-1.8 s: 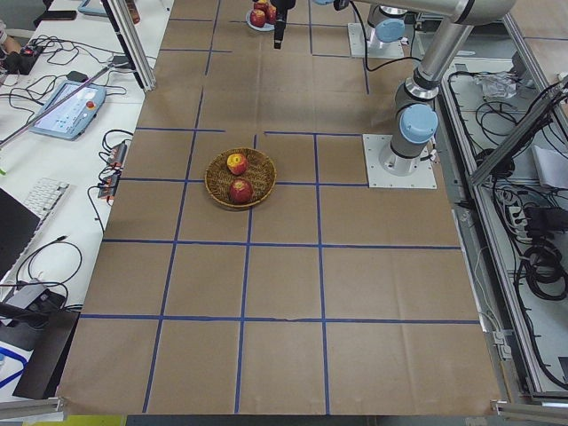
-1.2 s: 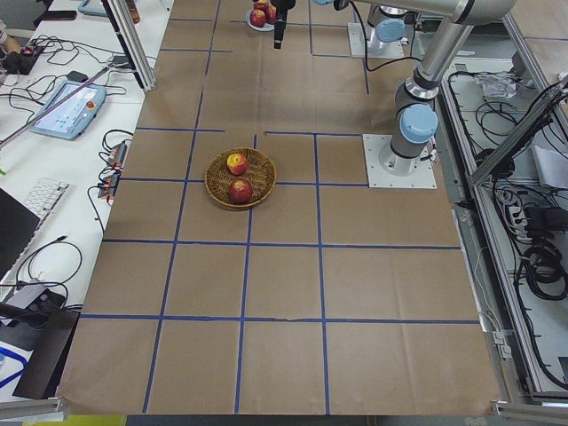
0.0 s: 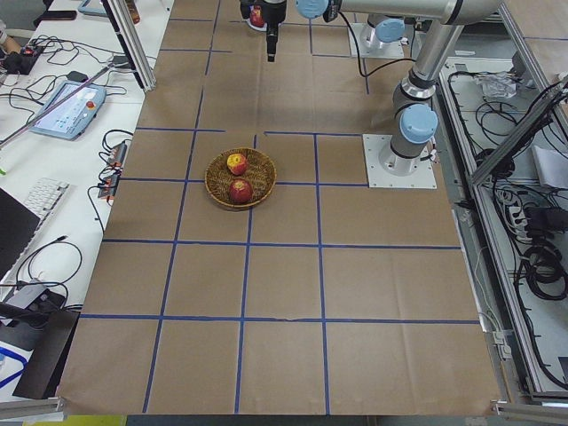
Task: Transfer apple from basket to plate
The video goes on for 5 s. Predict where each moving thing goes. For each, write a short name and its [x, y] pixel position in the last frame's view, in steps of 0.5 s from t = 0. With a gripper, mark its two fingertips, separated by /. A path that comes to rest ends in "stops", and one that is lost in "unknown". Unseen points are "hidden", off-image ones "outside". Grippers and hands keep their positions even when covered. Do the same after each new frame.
red-yellow apple: [237, 163] [237, 163] [237, 163] [237, 163] [237, 163] [237, 163] [237, 158] [235, 138] [235, 117] [249, 87] [253, 81]
robot's left gripper: [272, 61]/[273, 44] [255, 91]/[258, 73] [246, 127]/[252, 108] [234, 153]/[243, 135] [236, 166]/[245, 148] [236, 175]/[244, 157] [237, 174]/[244, 157] [234, 161]/[238, 149] [239, 119]/[241, 108] [253, 94]/[252, 84] [256, 89]/[255, 79]

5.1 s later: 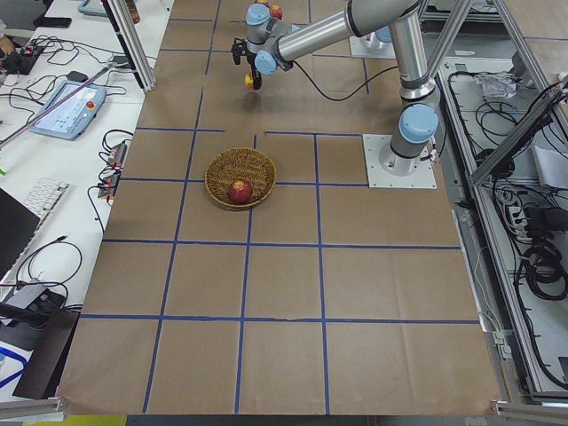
robot's left gripper: [256, 89]/[255, 79] [258, 90]/[257, 80] [258, 91]/[257, 80] [257, 86]/[256, 73] [258, 72]/[259, 56] [277, 72]/[277, 55] [281, 68]/[283, 50] stops
robot's right gripper: outside outside outside outside outside [251, 17]/[254, 5] [246, 55]/[250, 42] [246, 78]/[249, 65] [254, 88]/[257, 75] [256, 91]/[258, 80] [250, 74]/[252, 66]

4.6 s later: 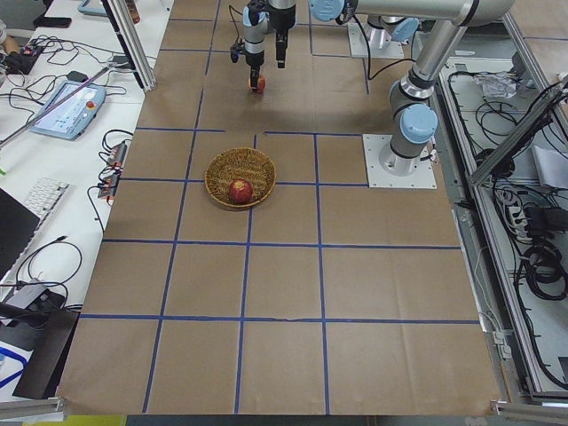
robot's right gripper: [255, 89]/[257, 81] [249, 61]/[251, 53] [250, 12]/[251, 5] outside [262, 2]/outside [263, 5]/outside [263, 4]/outside outside outside outside outside

